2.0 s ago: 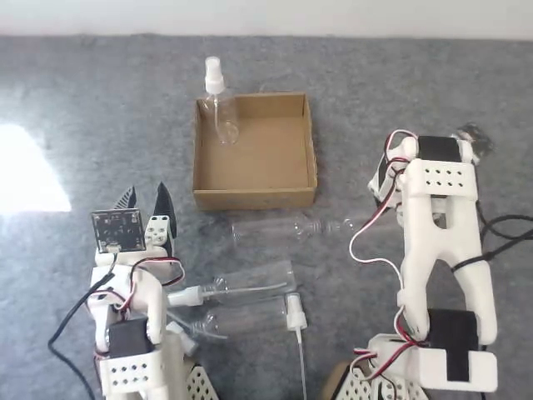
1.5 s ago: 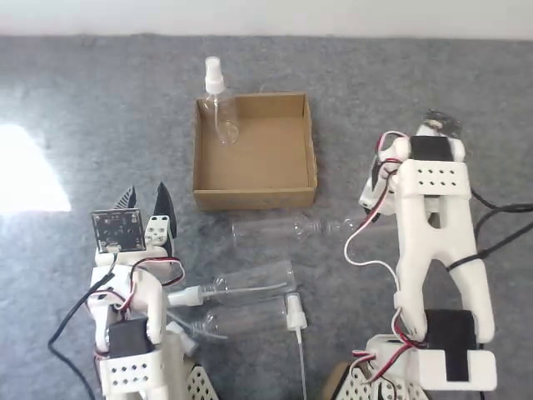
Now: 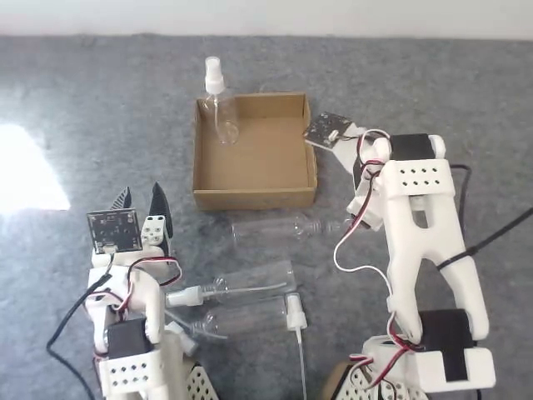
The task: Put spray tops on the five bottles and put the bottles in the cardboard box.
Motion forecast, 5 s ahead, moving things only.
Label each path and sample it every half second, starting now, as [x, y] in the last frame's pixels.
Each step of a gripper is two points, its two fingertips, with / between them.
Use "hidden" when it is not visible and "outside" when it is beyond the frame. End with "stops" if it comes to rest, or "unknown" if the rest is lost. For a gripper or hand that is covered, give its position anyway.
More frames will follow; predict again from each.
clear plastic bottle: [371, 225] [371, 225] [371, 226] [374, 229] [381, 232] [389, 238] [396, 243] [391, 238] stops
right gripper: [366, 227]/[395, 205] [369, 243]/[383, 208] [367, 248]/[375, 211] [366, 248]/[373, 212] [365, 248]/[378, 212] [363, 245]/[387, 215] [362, 241]/[397, 221] [362, 241]/[392, 216] [364, 242]/[390, 214] [365, 242]/[390, 213] [367, 246]/[390, 217]

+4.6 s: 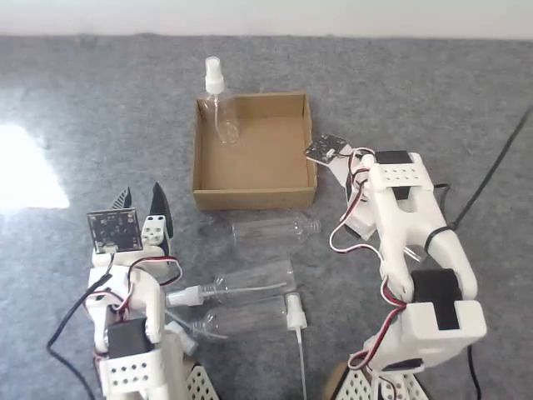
clear plastic bottle: [389, 238] [390, 238] [393, 241] [398, 235] [400, 218] hidden hidden [386, 212] [389, 211] [391, 208] [390, 205]
right gripper: [365, 242]/[390, 213] [367, 246]/[390, 217] [366, 247]/[390, 217] [360, 237]/[392, 210] [353, 215]/[390, 191] [345, 204]/[387, 183] [345, 199]/[389, 181] [347, 193]/[393, 179] [352, 189]/[399, 178] [361, 191]/[406, 181] [362, 189]/[405, 182]

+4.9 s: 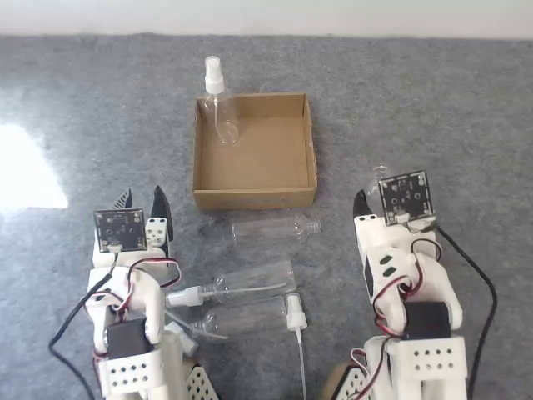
left gripper: [130, 188]/[157, 184] [109, 194]/[145, 189] [104, 210]/[143, 205] [103, 229]/[144, 225] [102, 248]/[145, 244] [107, 268]/[149, 263] [112, 288]/[152, 282] [122, 290]/[160, 286] [122, 283]/[160, 281] [125, 281]/[157, 291] [135, 284]/[159, 303]

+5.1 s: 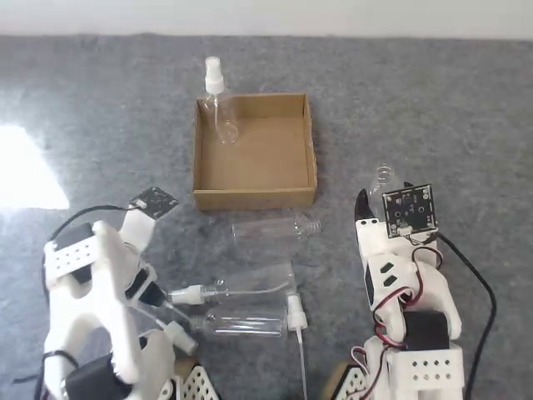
white spray top with tube: [172, 308] [149, 282] [136, 272] [130, 273] [128, 274] [128, 274] [128, 274] [128, 274] [127, 276] [121, 280] [115, 284]
left gripper: [137, 285]/[160, 305] [115, 265]/[127, 282] [100, 258]/[117, 266] [94, 263]/[118, 258] [93, 271]/[123, 255] [96, 276]/[124, 255] [98, 276]/[126, 254] [101, 276]/[131, 255] [100, 276]/[130, 259] [95, 274]/[121, 261] [97, 273]/[117, 263]

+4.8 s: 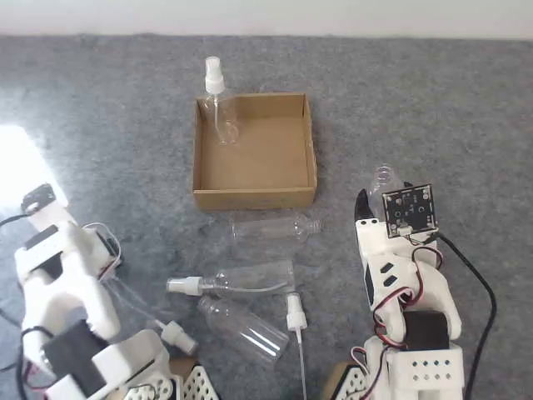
clear plastic bottle: [391, 202] [391, 202] [383, 206] [371, 208] [363, 208] [355, 209] [351, 209] [351, 208] [348, 209] [332, 214] [312, 226]
white spray top with tube: [117, 282] [112, 287] [99, 276] [88, 258] [69, 234] [65, 215] [81, 192] [110, 160] [139, 136] [151, 148] [155, 153]
white spray top with tube: [157, 320] [155, 344] stops
left gripper: [96, 273]/[119, 262] [98, 273]/[115, 263] [84, 260]/[100, 250] [67, 238]/[84, 226] [43, 211]/[60, 199] [36, 189]/[53, 176] [47, 162]/[65, 148] [75, 129]/[95, 114] [105, 105]/[128, 88] [115, 117]/[137, 102] [118, 125]/[140, 109]
right gripper: [363, 188]/[406, 182] [363, 188]/[406, 182] [355, 194]/[397, 186] [343, 196]/[384, 185] [337, 196]/[376, 184] [328, 198]/[367, 185] [324, 198]/[363, 185] [324, 198]/[362, 184] [321, 199]/[359, 184] [303, 207]/[341, 188] [283, 220]/[317, 196]

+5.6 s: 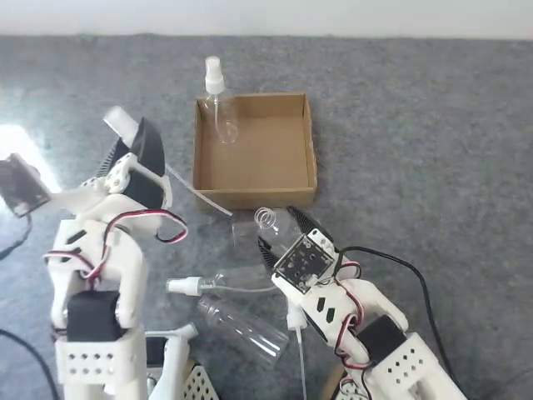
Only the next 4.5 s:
clear plastic bottle: [288, 241] [282, 244] [282, 244] [282, 244] [284, 242] [292, 236] [293, 236] [295, 235] [298, 239] [299, 240]
white spray top with tube: [161, 160] [182, 167] [197, 169] [217, 178] [237, 187] [253, 195] [268, 206] [278, 216] [285, 222] [286, 223]
left gripper: [122, 135]/[143, 118] [146, 137]/[168, 122] [161, 136]/[184, 123] [187, 141]/[212, 132] [212, 148]/[238, 142] [230, 157]/[257, 155] [243, 166]/[273, 168] [245, 170]/[285, 175] [228, 164]/[272, 167] [205, 168]/[252, 171]
right gripper: [258, 237]/[288, 207] [252, 241]/[279, 209] [252, 241]/[279, 209] [252, 241]/[279, 209] [254, 239]/[282, 208] [262, 232]/[293, 204] [263, 232]/[293, 204] [264, 232]/[295, 202] [265, 228]/[297, 199] [266, 227]/[297, 198]

